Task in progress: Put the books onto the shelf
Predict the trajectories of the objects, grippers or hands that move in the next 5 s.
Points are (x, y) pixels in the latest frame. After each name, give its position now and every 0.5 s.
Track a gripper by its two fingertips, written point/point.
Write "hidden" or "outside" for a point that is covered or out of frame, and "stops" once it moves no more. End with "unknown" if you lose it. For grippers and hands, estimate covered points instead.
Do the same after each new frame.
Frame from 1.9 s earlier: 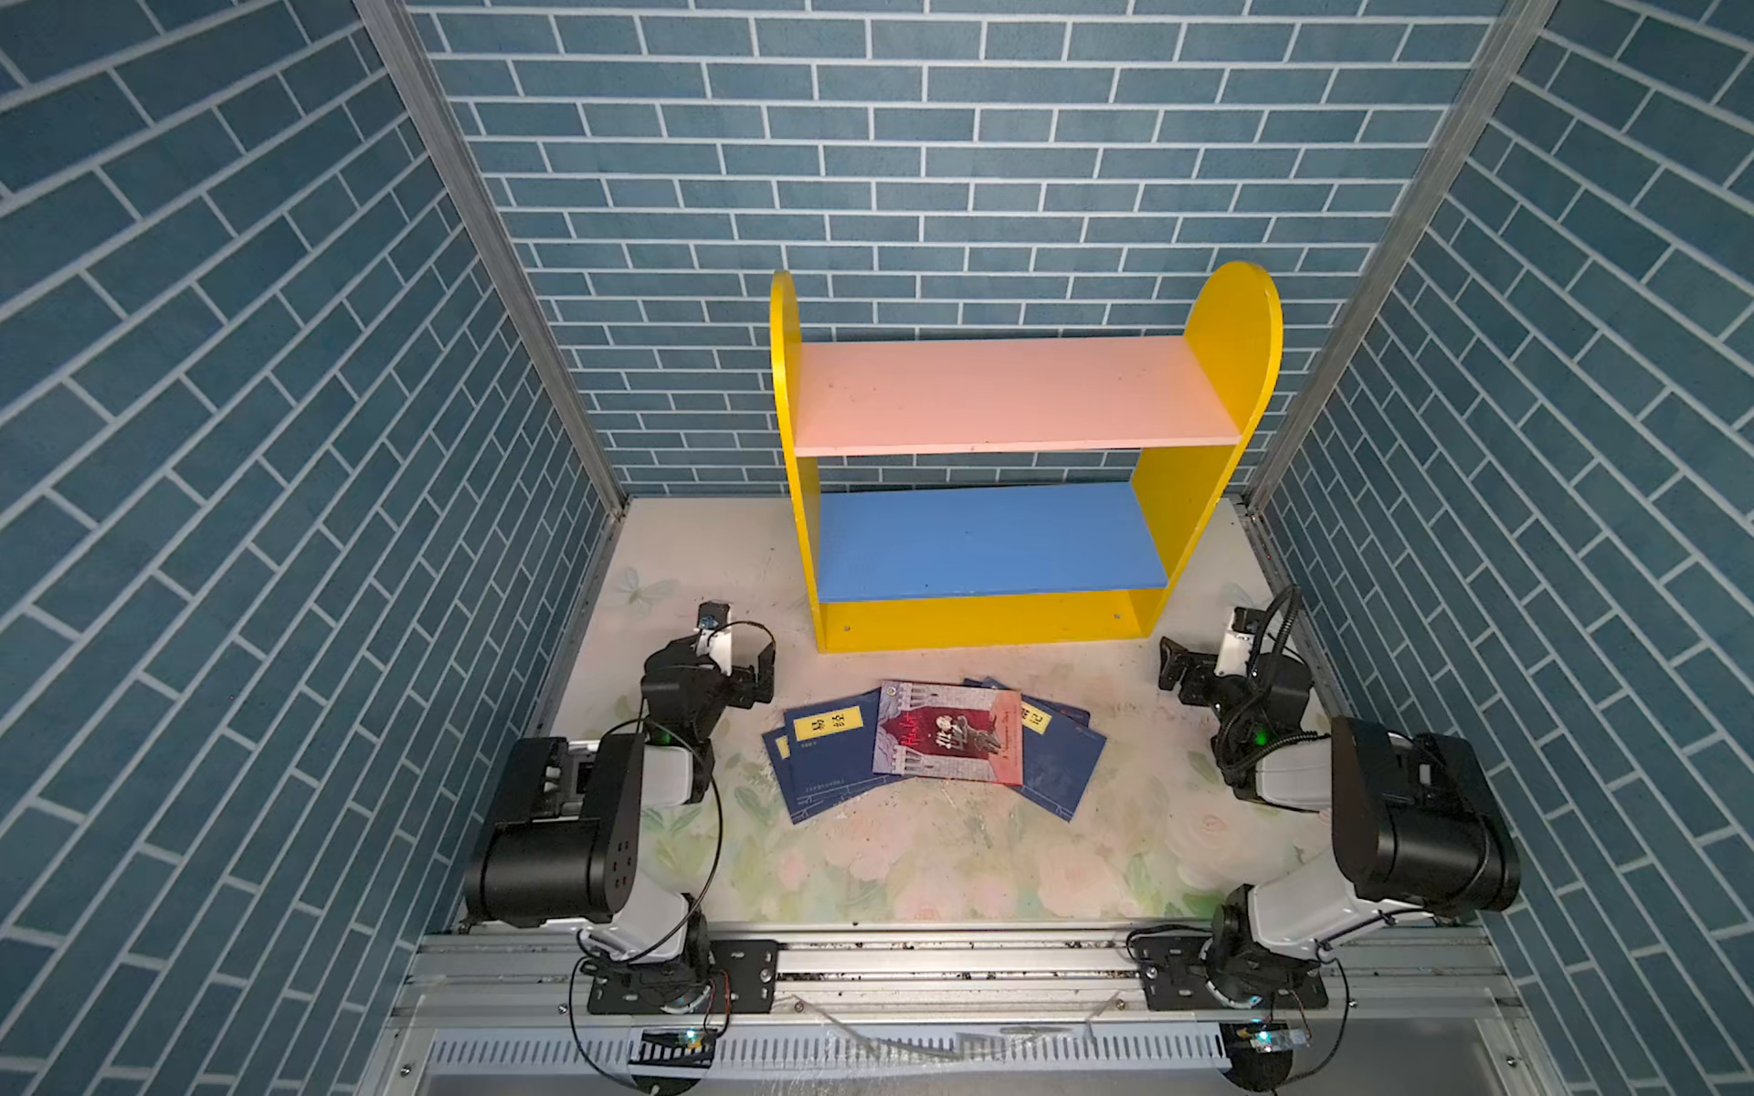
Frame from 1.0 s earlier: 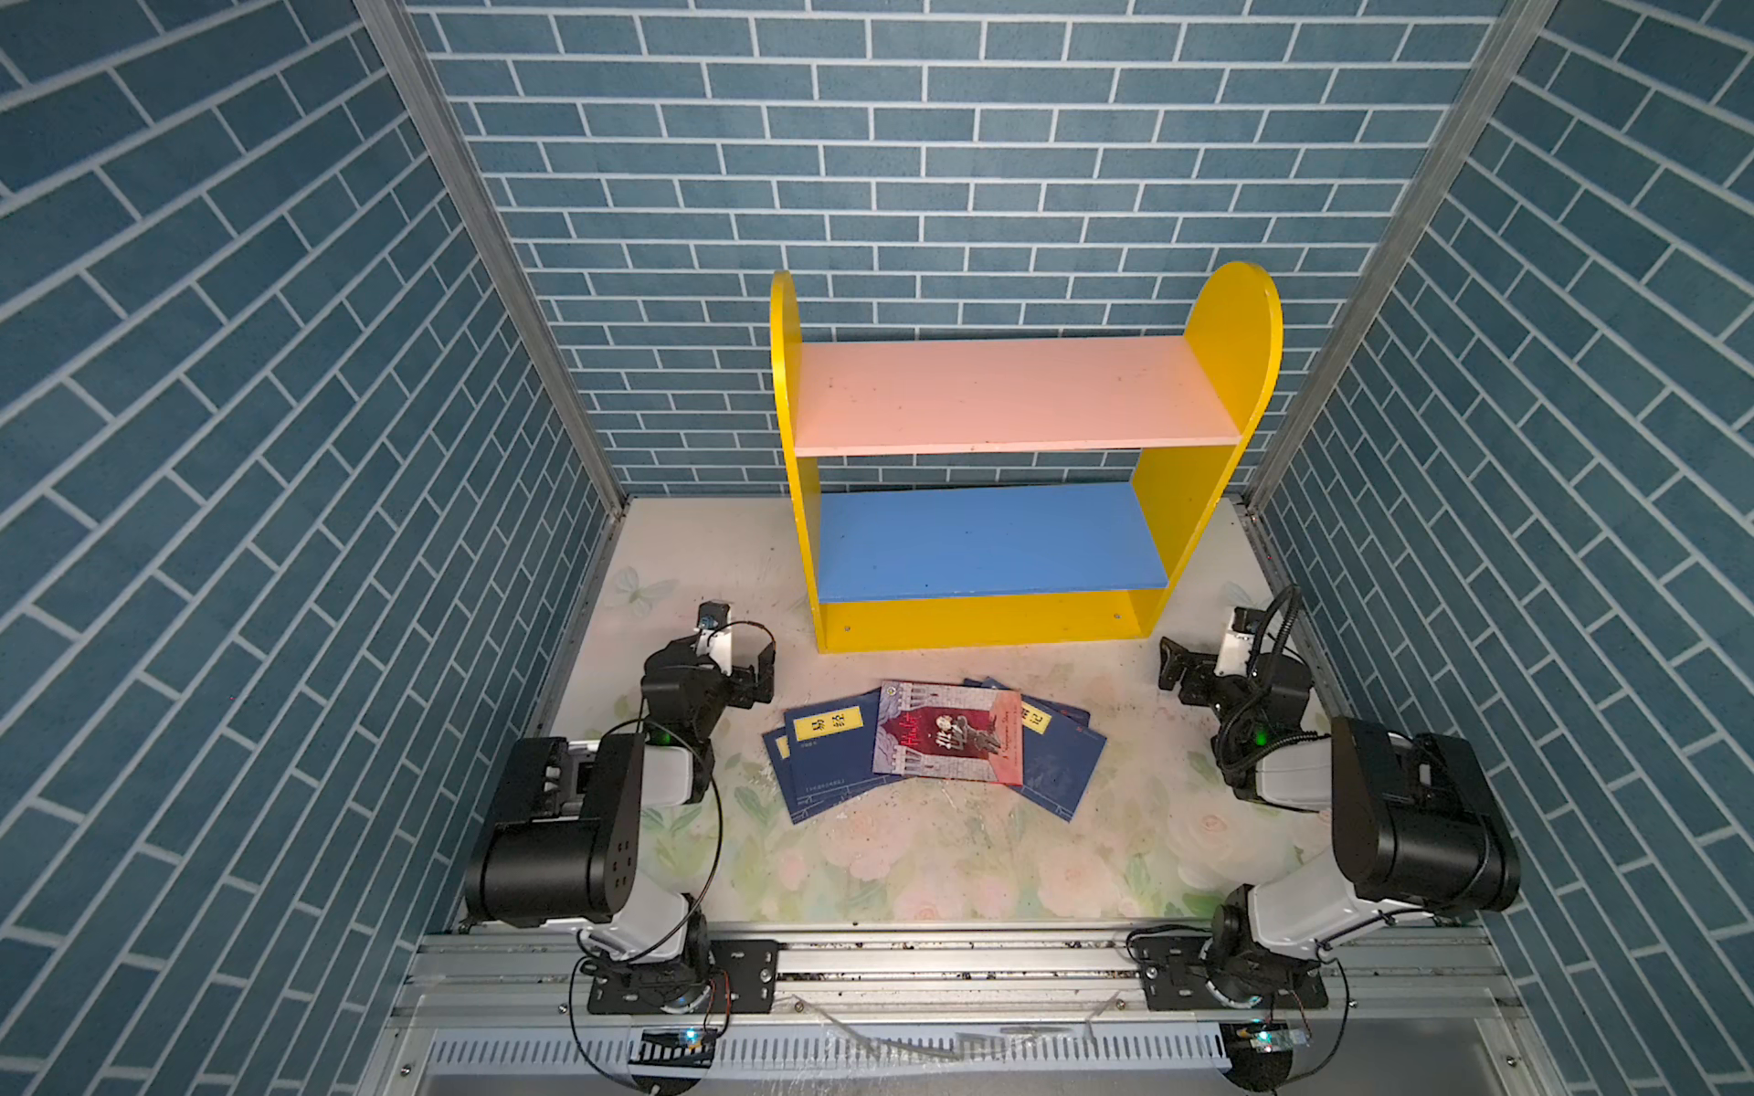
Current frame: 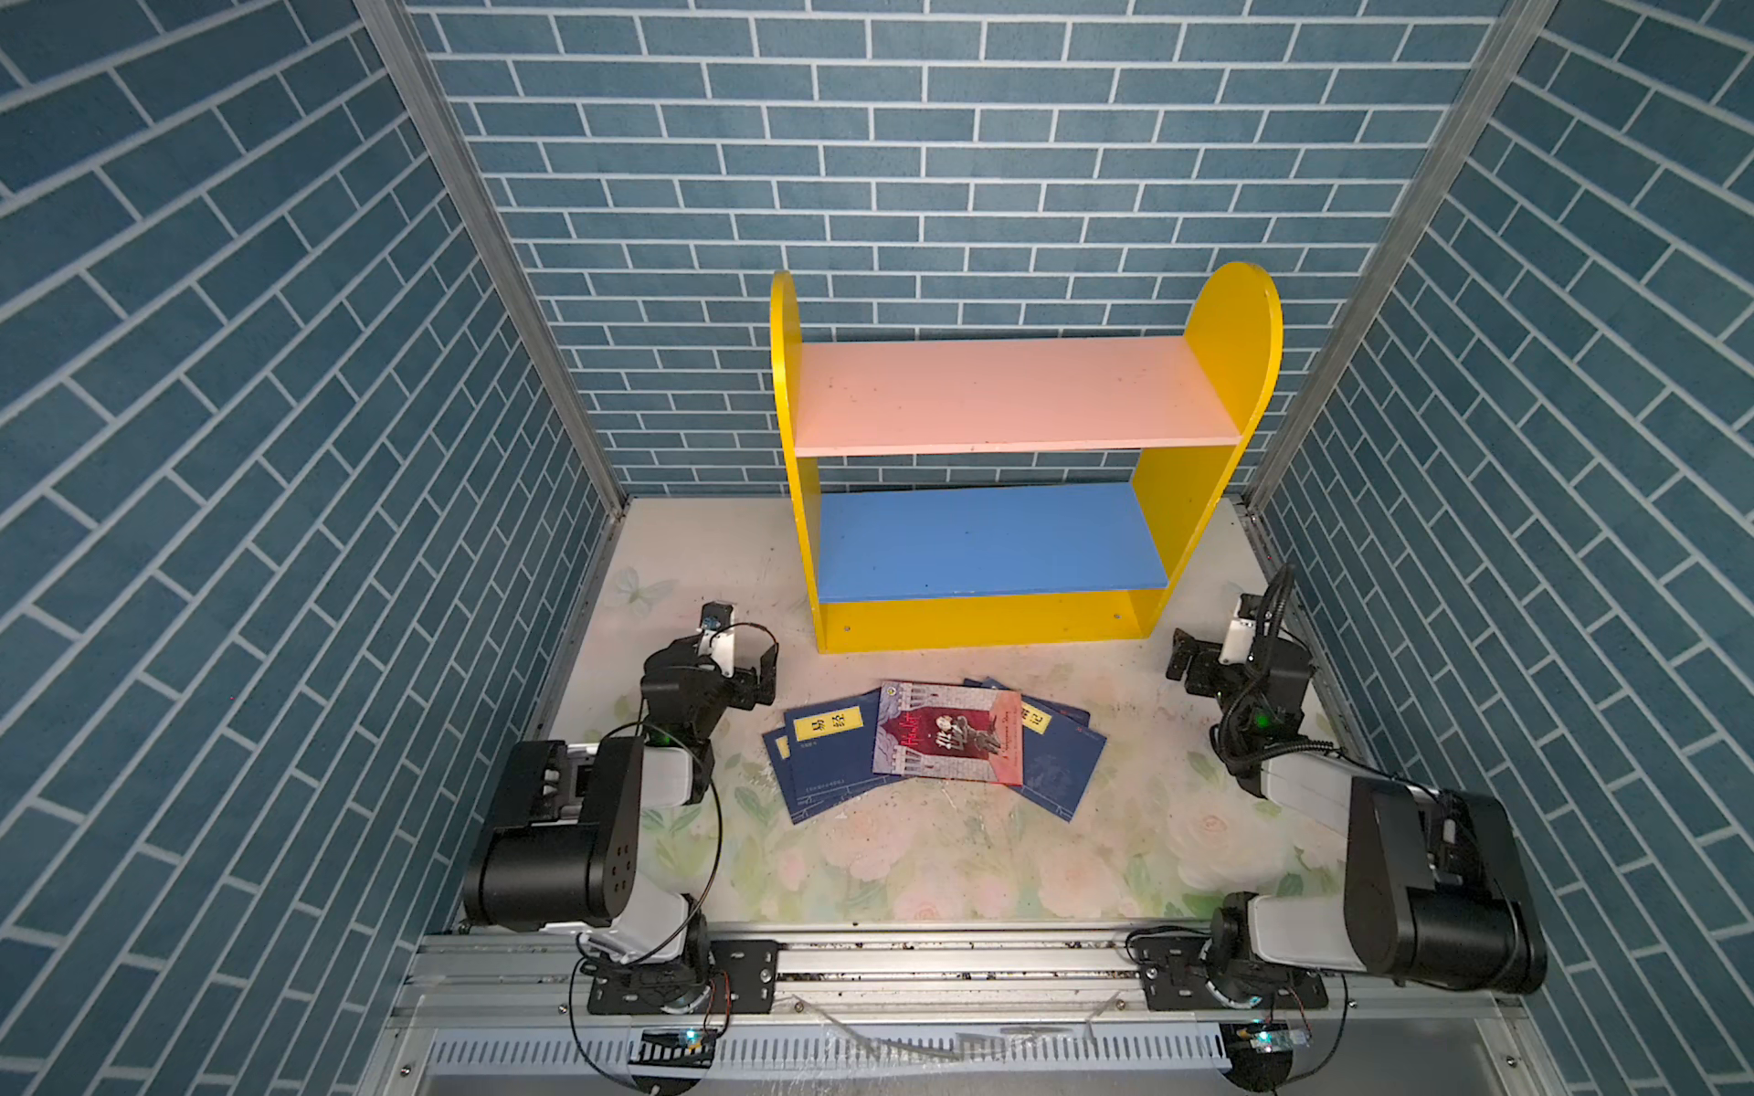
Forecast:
robot's left gripper: (715, 634)/(778, 647) (712, 611)/(778, 628) (719, 621)/(784, 656) (759, 663)/(815, 689) (816, 666)/(868, 683) (819, 649)/(872, 658) (822, 642)/(875, 652) (821, 645)/(875, 654) (821, 645)/(875, 654) (822, 650)/(875, 657) (811, 627)/(868, 642)
robot's right gripper: (1177, 633)/(1244, 642) (1224, 613)/(1290, 651) (1120, 676)/(1168, 714) (986, 761)/(1033, 783) (930, 771)/(968, 797) (933, 769)/(962, 799) (940, 765)/(949, 783) (953, 766)/(956, 779) (962, 767)/(963, 776) (963, 768)/(964, 770) (961, 759)/(962, 761)

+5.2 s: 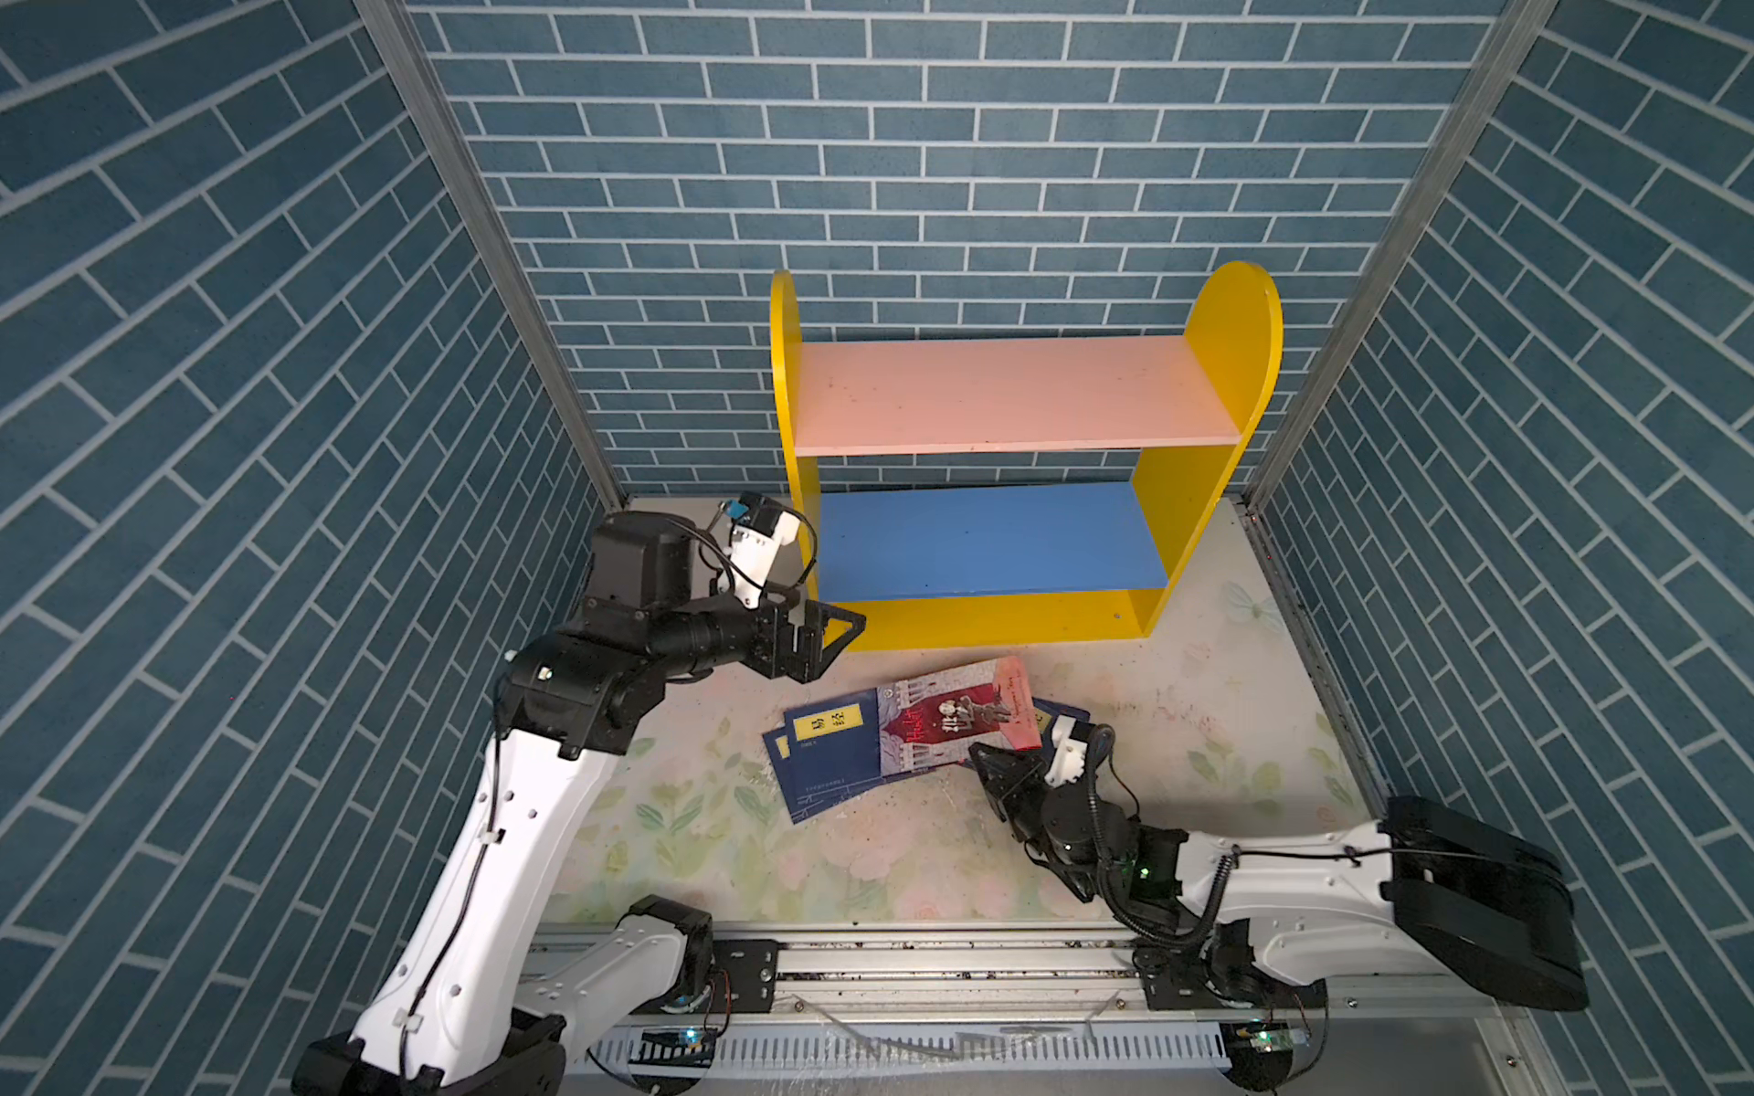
red and pink illustrated book: (956, 715) (944, 647) (932, 578) (915, 454) (909, 380) (898, 364) (895, 377) (893, 387) stops
robot's left gripper: (803, 598)/(863, 623) (717, 618)/(788, 612) (696, 633)/(764, 608) (693, 594)/(761, 572) (709, 572)/(774, 552) (726, 563)/(786, 543) (731, 561)/(789, 540) (734, 555)/(790, 533) stops
robot's right gripper: (973, 750)/(974, 751) (986, 723)/(988, 725) (960, 618)/(962, 619) (936, 495)/(938, 497) (930, 410)/(932, 412) (900, 392)/(902, 395) (902, 395)/(905, 400) (906, 400)/(916, 417) (904, 381)/(920, 413) (903, 401)/(919, 434) (914, 418)/(933, 450)

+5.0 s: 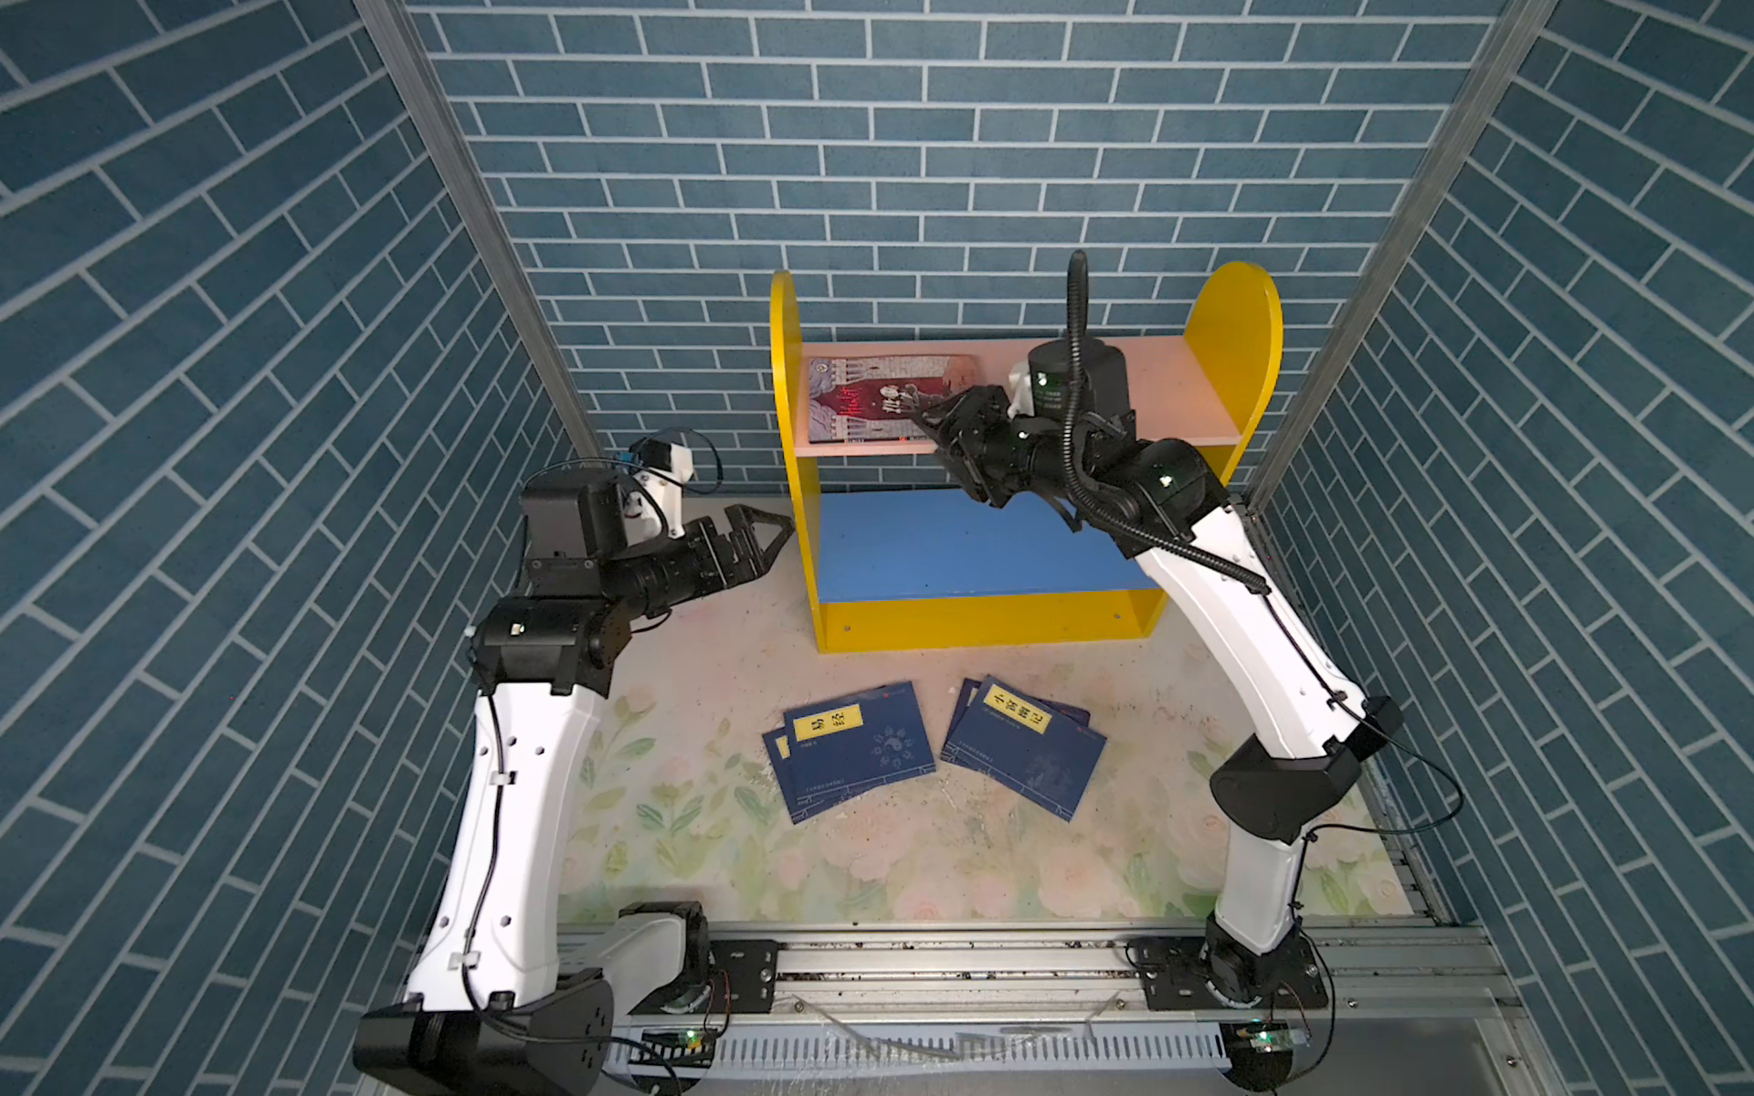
robot's left gripper: (734, 546)/(790, 524) (729, 540)/(789, 529) (726, 534)/(788, 527) (726, 532)/(788, 525) (726, 531)/(788, 524) (718, 509)/(783, 505) (716, 505)/(781, 501) (704, 507)/(773, 502) (713, 642)/(774, 610) (735, 722)/(787, 680) (719, 706)/(779, 676)
robot's right gripper: (916, 414)/(935, 446) (937, 405)/(965, 419) (986, 392)/(1022, 399) (974, 391)/(1006, 400) (956, 390)/(985, 400) (948, 388)/(974, 399) (941, 385)/(967, 397) (977, 365)/(1007, 377) (1060, 474)/(1091, 476) (1012, 761)/(1043, 766) (954, 789)/(983, 800)

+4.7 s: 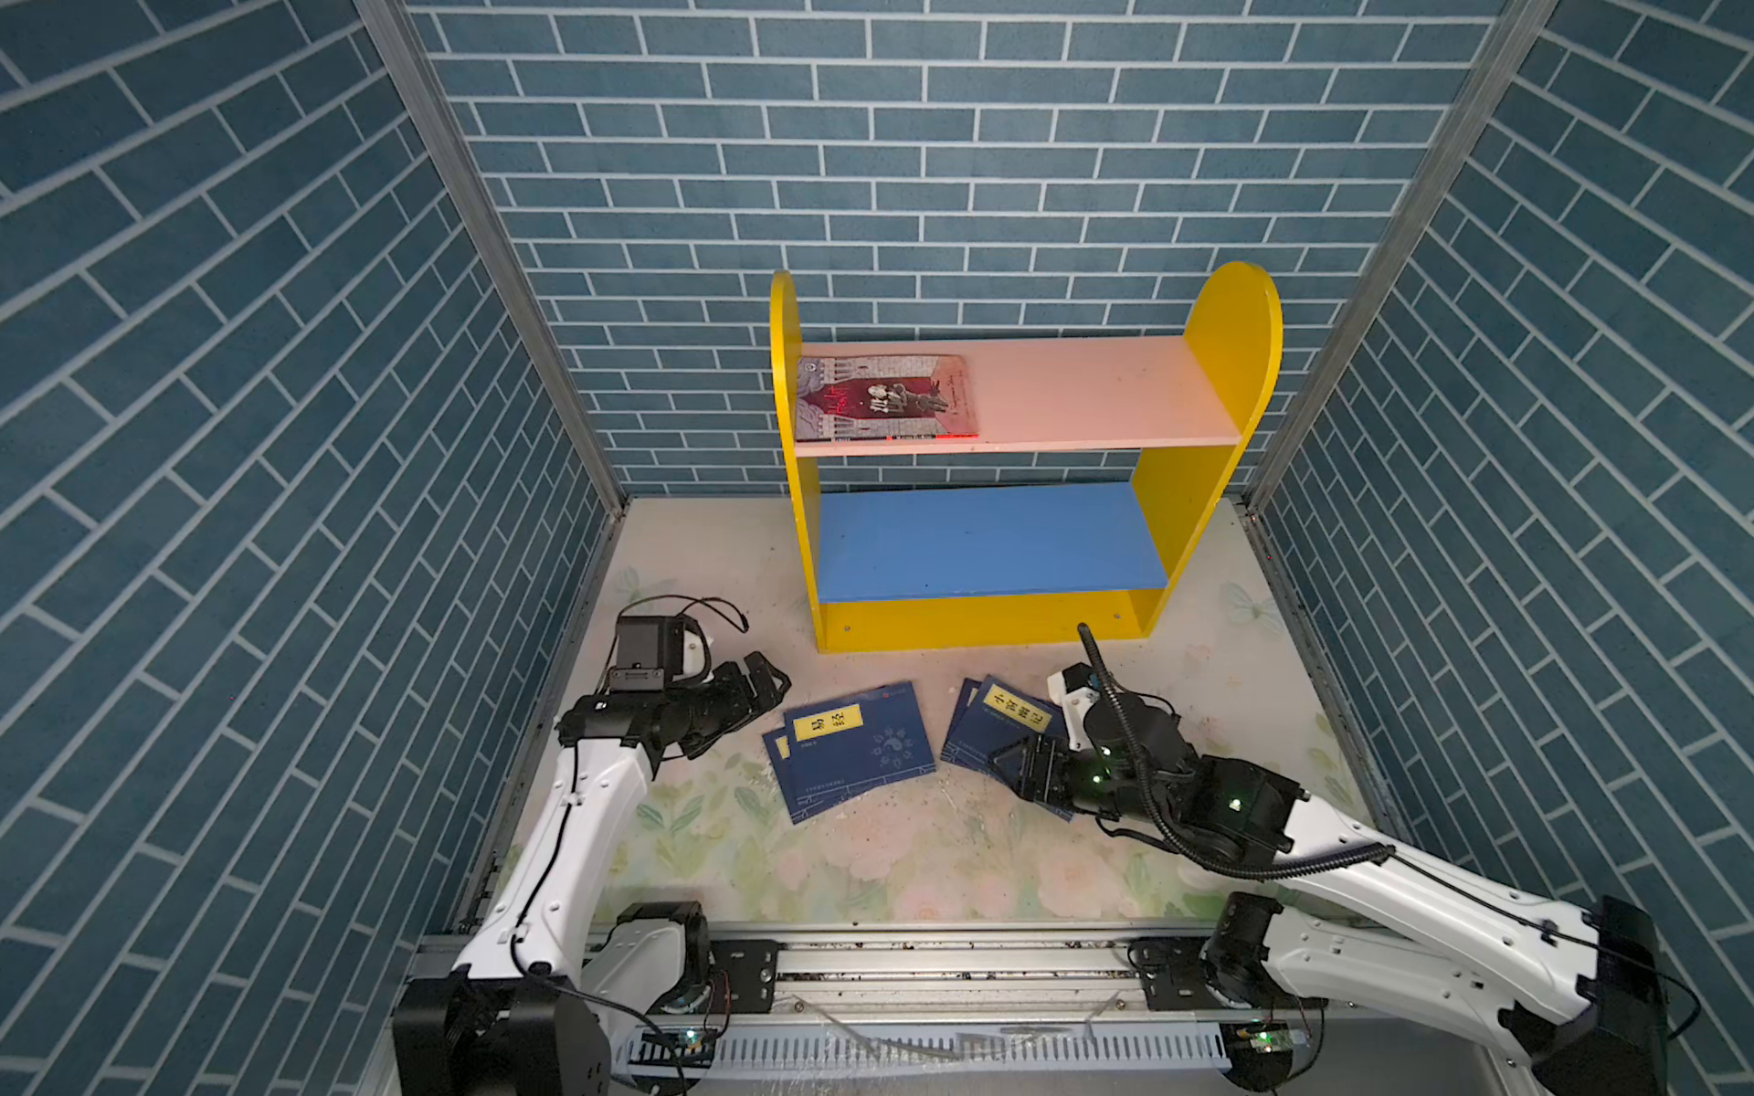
robot's left gripper: (734, 718)/(789, 682) (716, 707)/(778, 678) (738, 704)/(798, 682) (757, 735)/(814, 711) (764, 744)/(818, 719) (770, 748)/(823, 722) (783, 754)/(838, 731) (798, 751)/(853, 733) (790, 724)/(849, 711) (780, 750)/(841, 733) (799, 746)/(854, 731)
robot's right gripper: (988, 760)/(1017, 768) (933, 796)/(962, 808) (920, 793)/(946, 807) (909, 788)/(933, 804) (906, 790)/(928, 805) (902, 778)/(923, 794) (904, 765)/(921, 782) (910, 754)/(924, 772) stops

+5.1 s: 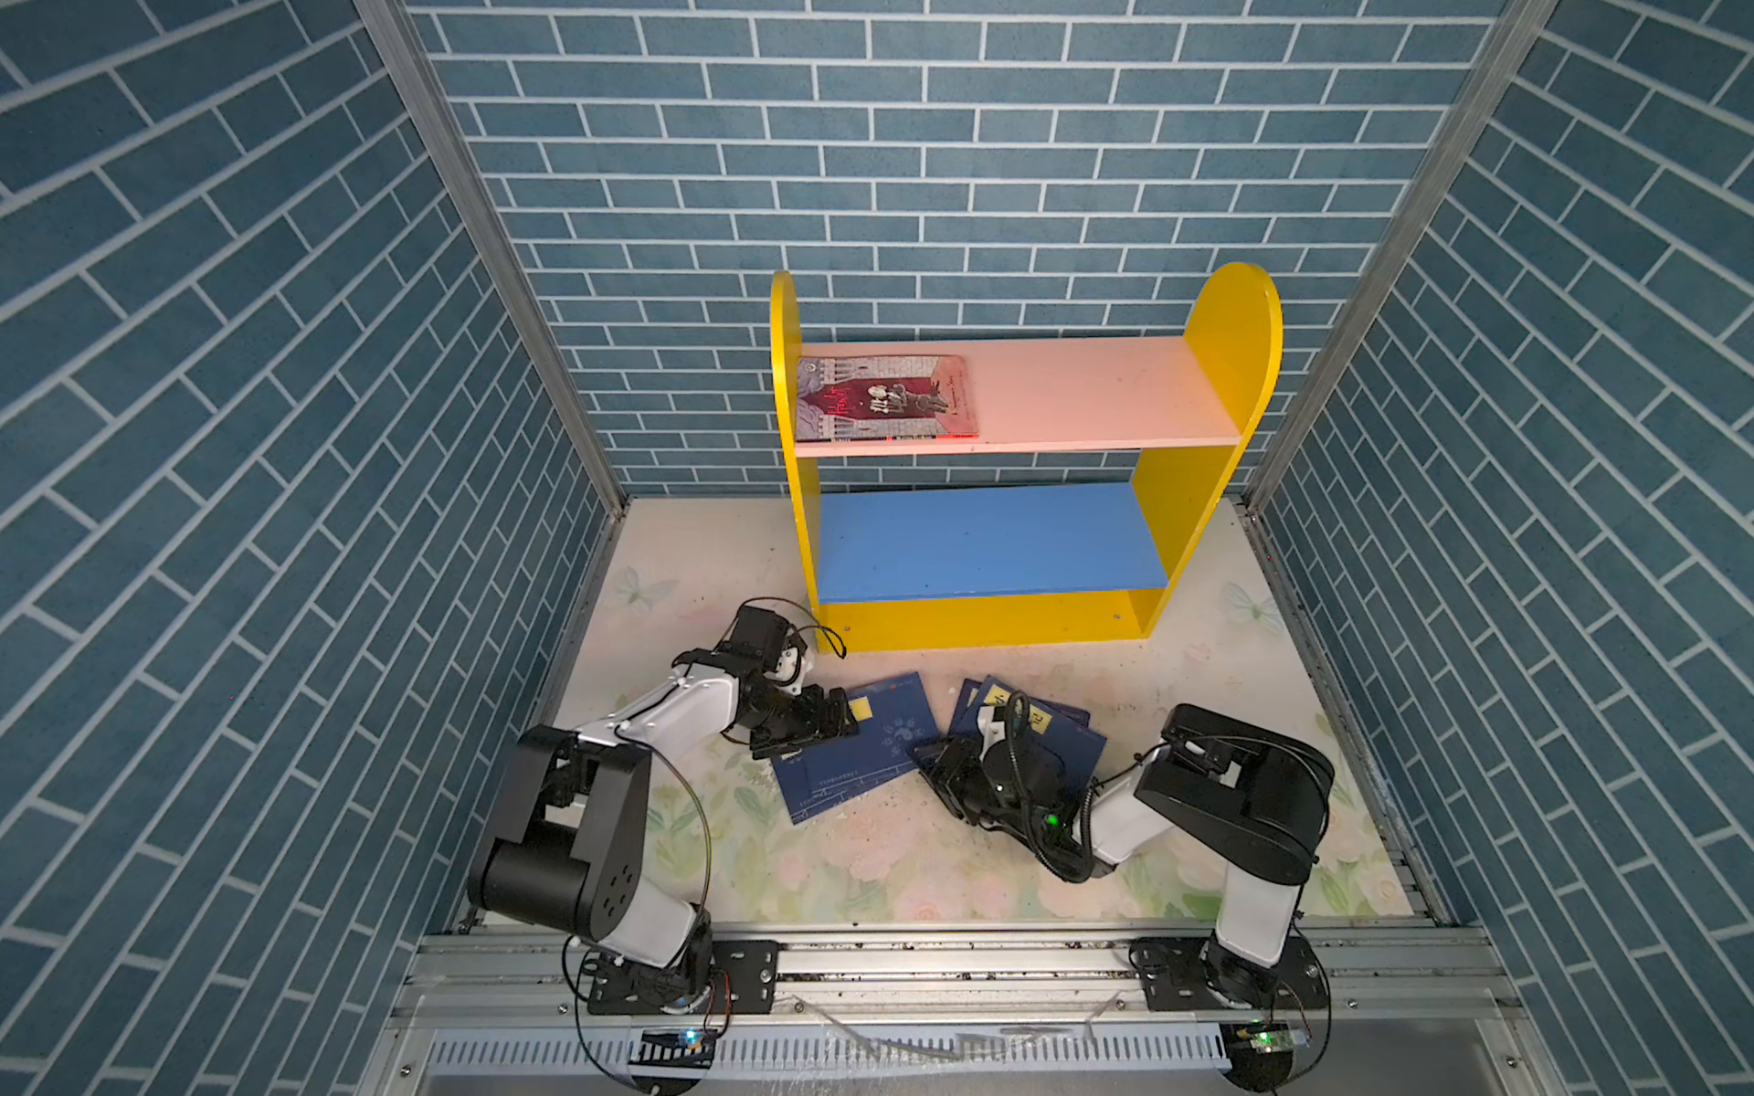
navy book with short yellow title: (866, 732) (879, 729) (880, 729) (880, 729) (880, 729) (880, 729) (880, 729) (890, 734) (896, 741) (896, 749) (898, 689)
robot's left gripper: (803, 745)/(858, 731) (817, 744)/(871, 735) (802, 722)/(861, 721) (806, 697)/(864, 704) (826, 707)/(875, 713) (830, 703)/(883, 712) (828, 697)/(881, 705) (849, 708)/(899, 719) (845, 717)/(896, 730) (794, 664)/(852, 676) (736, 595)/(797, 588)
robot's right gripper: (911, 747)/(923, 767) (920, 746)/(931, 764) (919, 743)/(928, 759) (916, 742)/(927, 759) (916, 742)/(927, 759) (916, 742)/(927, 759) (916, 742)/(927, 759) (916, 741)/(927, 759) (921, 748)/(924, 753) (918, 749)/(920, 752) (921, 694)/(924, 696)

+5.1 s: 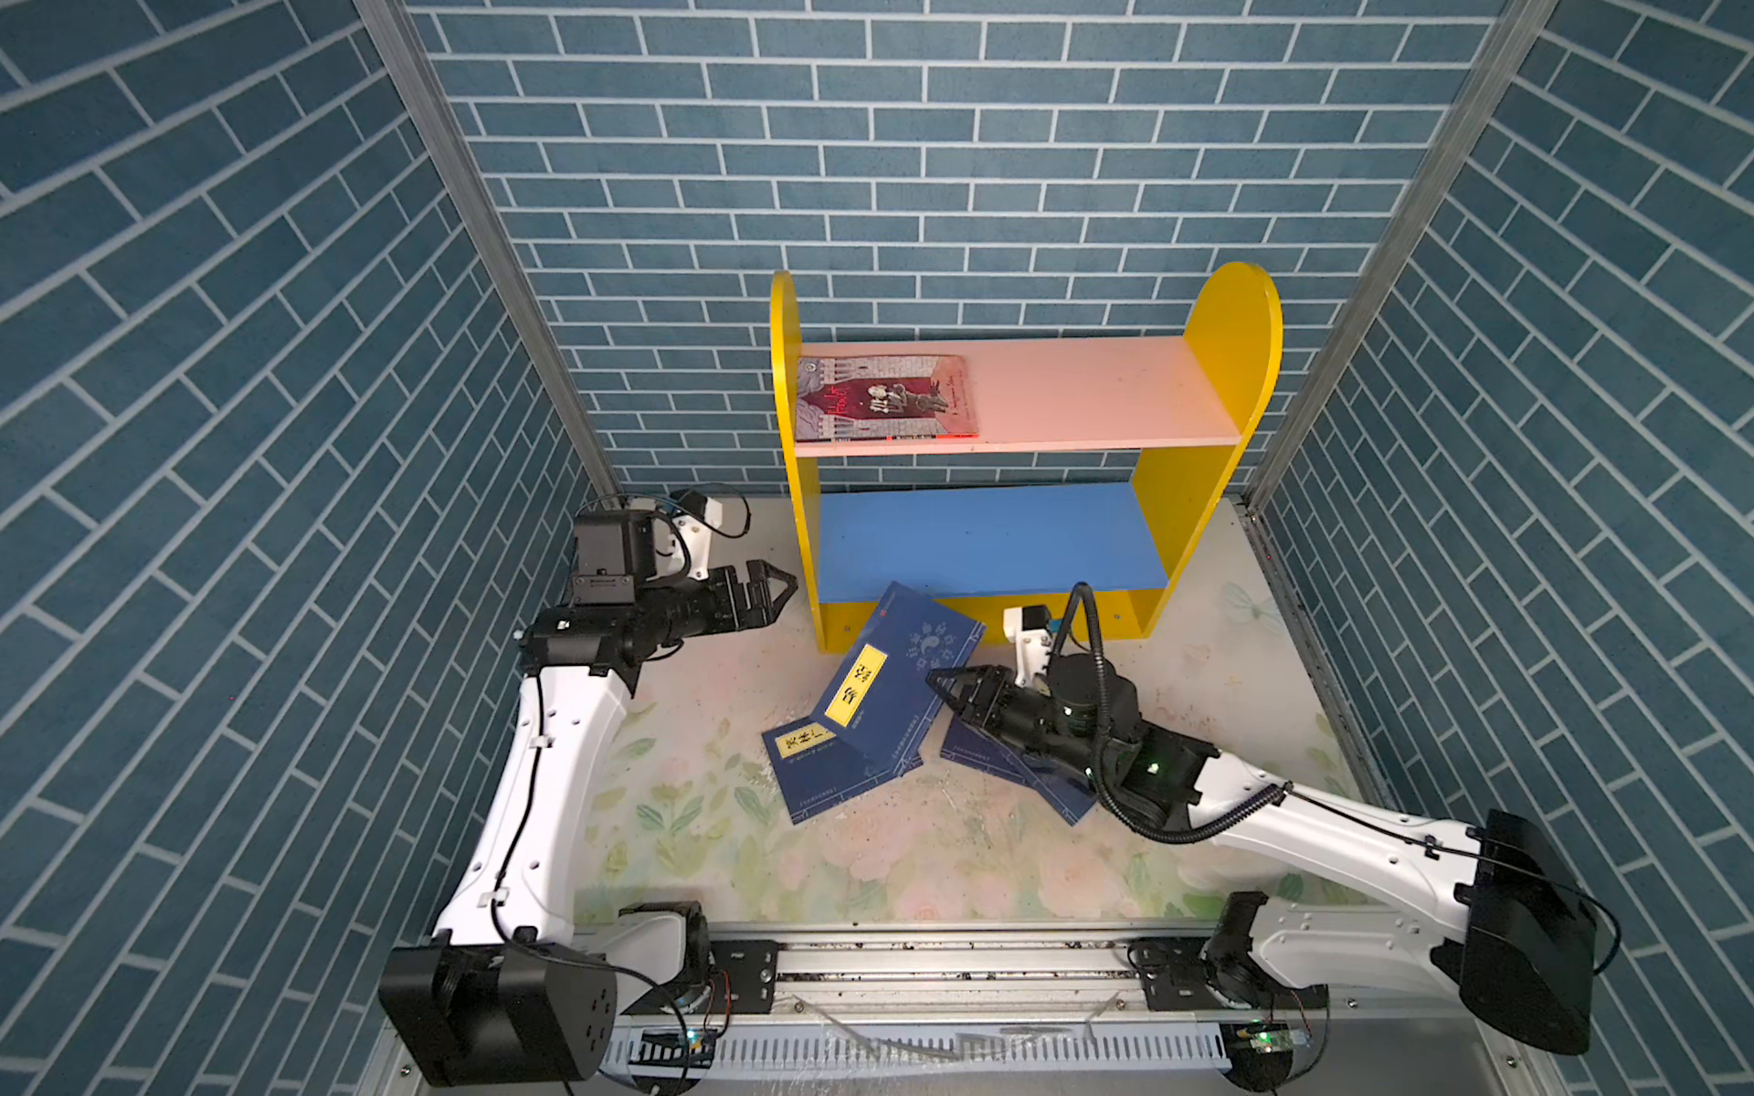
navy book with short yellow title: (899, 674) (926, 616) (937, 570) (942, 535) (925, 528) (906, 536) (895, 546) stops
robot's left gripper: (736, 592)/(795, 583) (737, 584)/(794, 570) (744, 586)/(798, 569) (750, 594)/(800, 574) (774, 614)/(816, 586) (782, 609)/(823, 582) stops
robot's right gripper: (931, 675)/(933, 677) (958, 617)/(961, 619) (963, 575)/(965, 578) (967, 542)/(969, 545) (934, 537)/(935, 541) (914, 547)/(915, 551) (908, 554)/(910, 562) (902, 554)/(908, 574) (892, 549)/(899, 582) (886, 555)/(896, 597) (876, 568)/(892, 610)

